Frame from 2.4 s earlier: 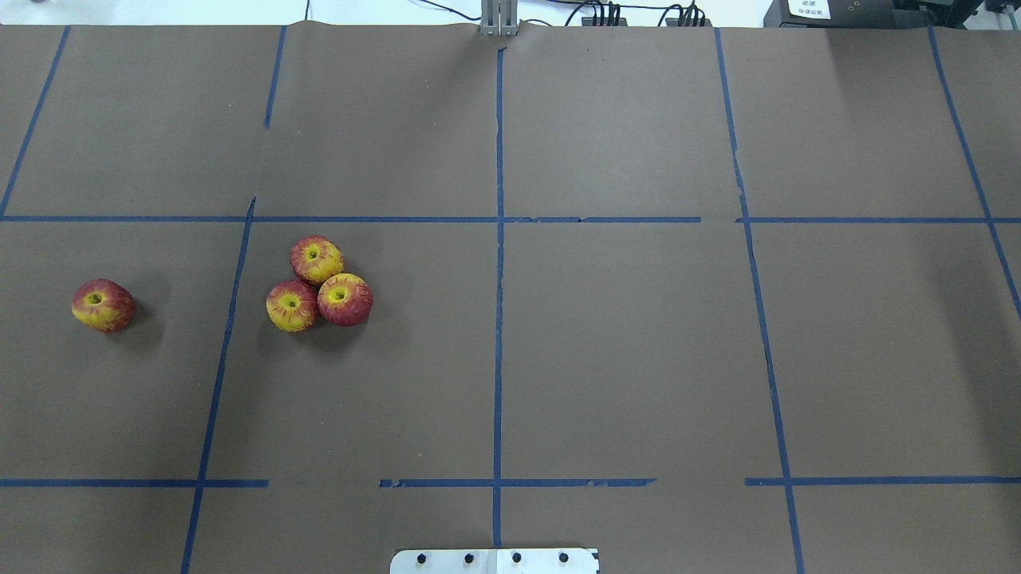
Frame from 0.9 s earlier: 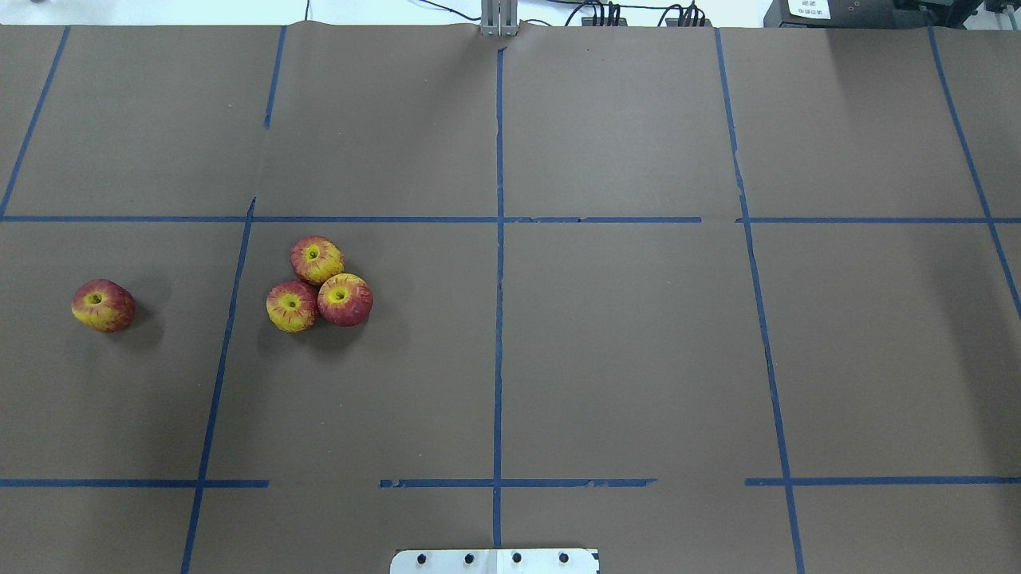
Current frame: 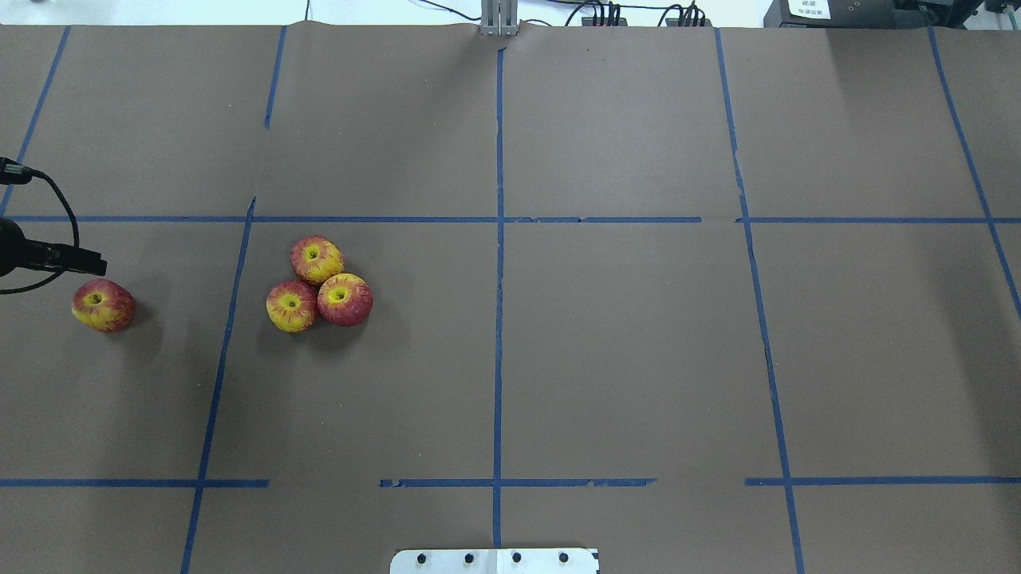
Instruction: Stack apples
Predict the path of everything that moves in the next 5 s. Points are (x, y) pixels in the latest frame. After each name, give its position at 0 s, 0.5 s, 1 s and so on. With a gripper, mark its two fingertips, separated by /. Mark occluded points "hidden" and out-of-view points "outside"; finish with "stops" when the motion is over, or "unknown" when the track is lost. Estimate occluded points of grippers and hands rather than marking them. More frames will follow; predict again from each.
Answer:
red-yellow apple: (104, 305) (104, 305) (104, 305) (104, 305) (104, 305) (109, 303) (132, 287) (171, 262) (240, 252) (287, 260) (297, 266)
black robot gripper: (105, 266)/(86, 265) (114, 278)/(93, 278) (124, 292)/(101, 292) (130, 302)/(105, 301) (130, 309)/(104, 304) (135, 309)/(109, 303) (160, 292)/(131, 288) (199, 261)/(168, 265) (270, 243)/(230, 258) (319, 248)/(270, 268) (330, 252)/(278, 274)

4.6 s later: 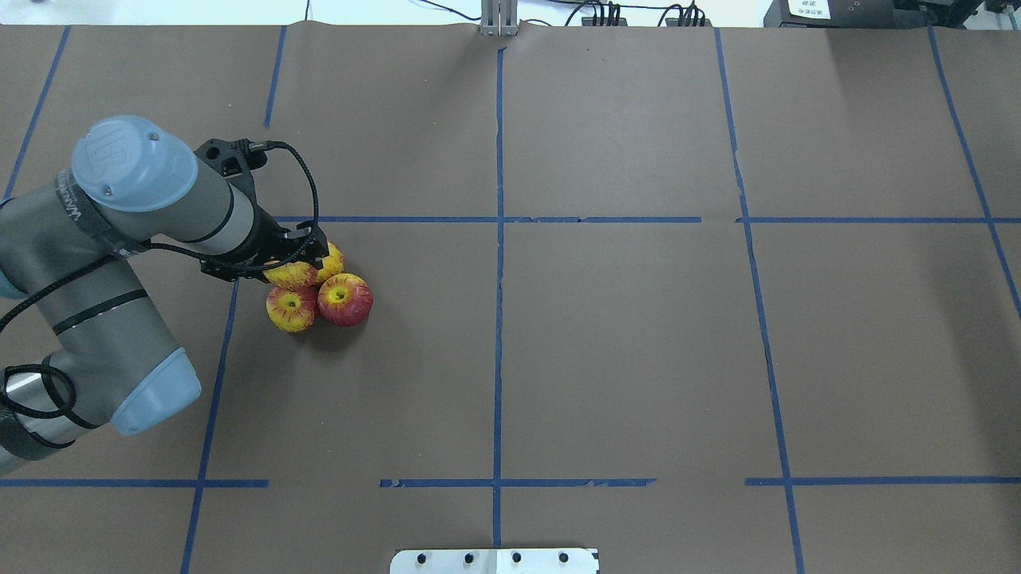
black robot gripper: (324, 250)/(274, 271) (331, 253)/(278, 275) (334, 259)/(279, 281) (337, 259)/(278, 283) (342, 255)/(273, 282) (317, 242)/(252, 270) (183, 208)/(144, 218) (83, 183)/(64, 180) outside outside outside

